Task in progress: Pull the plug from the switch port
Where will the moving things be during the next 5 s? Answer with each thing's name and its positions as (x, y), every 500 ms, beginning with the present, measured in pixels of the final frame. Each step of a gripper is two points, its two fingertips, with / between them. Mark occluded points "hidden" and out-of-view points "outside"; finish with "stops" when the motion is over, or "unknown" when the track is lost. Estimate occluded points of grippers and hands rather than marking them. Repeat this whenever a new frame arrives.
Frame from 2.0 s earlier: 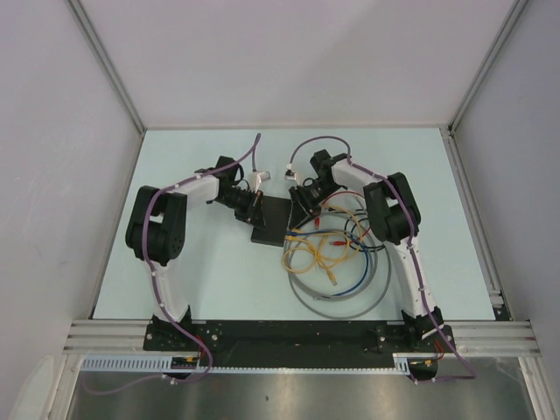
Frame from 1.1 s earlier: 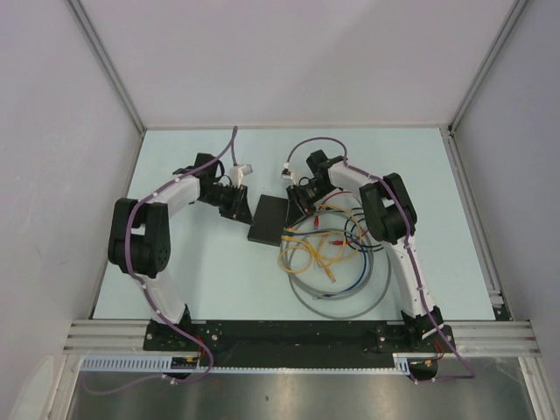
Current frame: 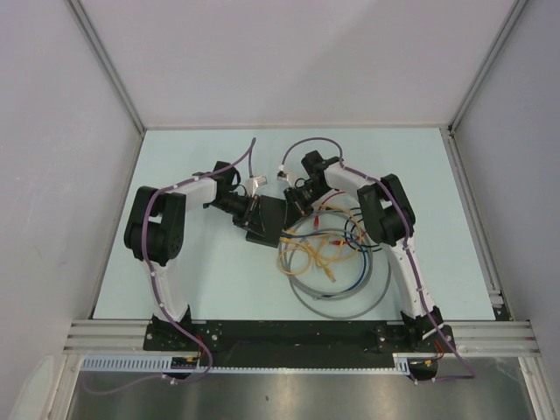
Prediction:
robot's left gripper: (265, 235)/(265, 235) (265, 234)/(265, 234) (264, 234)/(265, 234) (263, 232)/(264, 232) (260, 227)/(263, 228) (260, 227)/(262, 228) (259, 228)/(262, 229) (255, 219)/(259, 221) (248, 228)/(253, 230) (255, 232)/(255, 232) (258, 232)/(258, 232)
robot's right gripper: (285, 230)/(285, 230) (286, 231)/(286, 231) (291, 238)/(294, 237) (309, 227)/(315, 223) (343, 262)/(340, 245) (348, 271)/(343, 263) (378, 261)/(373, 252) (342, 225)/(344, 209) (283, 228)/(287, 223) (284, 229)/(288, 226) (282, 233)/(286, 231)

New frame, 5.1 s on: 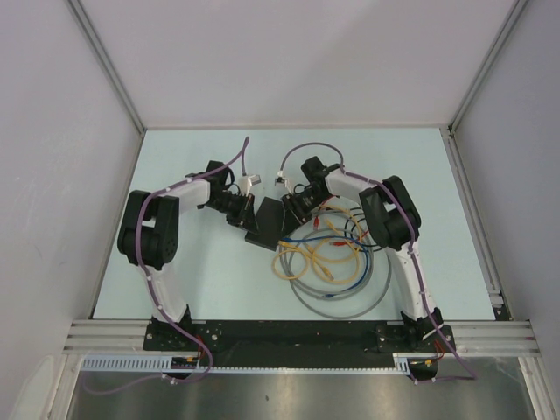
blue ethernet cable: (336, 263) (336, 263) (336, 263) (336, 263) (342, 260) (355, 250) stops
robot's left gripper: (258, 232)/(259, 233) (260, 233)/(260, 233) (261, 234)/(261, 234) (261, 234)/(261, 234) (261, 234)/(261, 234) (256, 229)/(257, 229) (254, 219)/(257, 220) (243, 218)/(245, 218) (253, 230)/(253, 230) (255, 234)/(255, 234) (255, 235)/(255, 235)
robot's right gripper: (282, 236)/(285, 234) (281, 238)/(284, 238) (282, 239)/(284, 239) (284, 238)/(285, 238) (291, 239)/(292, 238) (323, 197)/(324, 197) (356, 172)/(368, 167) (292, 216)/(300, 210) (287, 232)/(292, 229) (280, 231)/(285, 229) (281, 236)/(283, 234)

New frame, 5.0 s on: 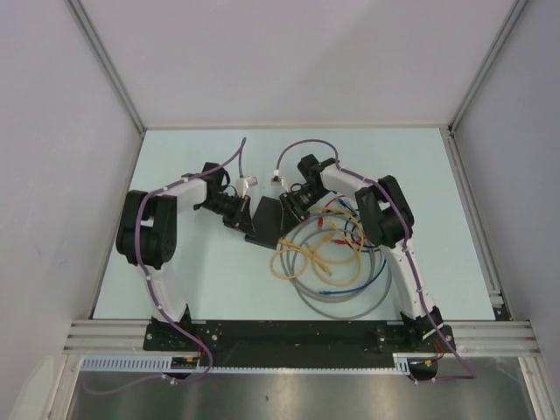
yellow ethernet cable: (333, 246) (333, 246) (333, 246) (333, 246) (334, 246) (336, 246) (342, 248) (344, 249) (359, 245) (374, 238) (374, 237)
yellow ethernet cable: (304, 256) (304, 256) (304, 256) (304, 256) (305, 257) (307, 260) (314, 261) (316, 262) (336, 246) (359, 226) (358, 226)
blue ethernet cable: (359, 249) (359, 249) (359, 249) (359, 249) (359, 249) (359, 249) (361, 249) (362, 248) (372, 245) (383, 240) (383, 240)
coiled grey cable: (335, 264) (335, 264) (335, 264) (335, 264) (335, 264) (337, 264) (343, 266) (345, 267) (354, 263) (364, 257) (364, 257)
red ethernet cable: (349, 220) (349, 220) (349, 220) (349, 220) (349, 220) (350, 220) (354, 220) (356, 221) (371, 220) (390, 218) (390, 218)
thin black cable: (367, 230) (367, 230) (367, 230) (367, 230) (367, 230) (368, 230) (368, 231) (368, 231) (377, 230) (388, 227) (388, 227)
robot's left gripper: (255, 235)/(255, 235) (258, 236)/(258, 236) (259, 236)/(259, 236) (259, 236)/(259, 236) (259, 236)/(259, 236) (259, 236)/(259, 236) (254, 229)/(256, 230) (251, 217)/(253, 219) (245, 212)/(248, 213) (246, 208)/(249, 209) (219, 146)/(240, 156)
robot's right gripper: (281, 236)/(283, 234) (280, 241)/(283, 241) (279, 242)/(282, 241) (282, 242)/(282, 242) (282, 242)/(283, 242) (290, 245)/(290, 245) (306, 237)/(310, 235) (297, 250)/(297, 245) (320, 243)/(321, 241) (351, 210)/(354, 207) (354, 105)/(386, 99)

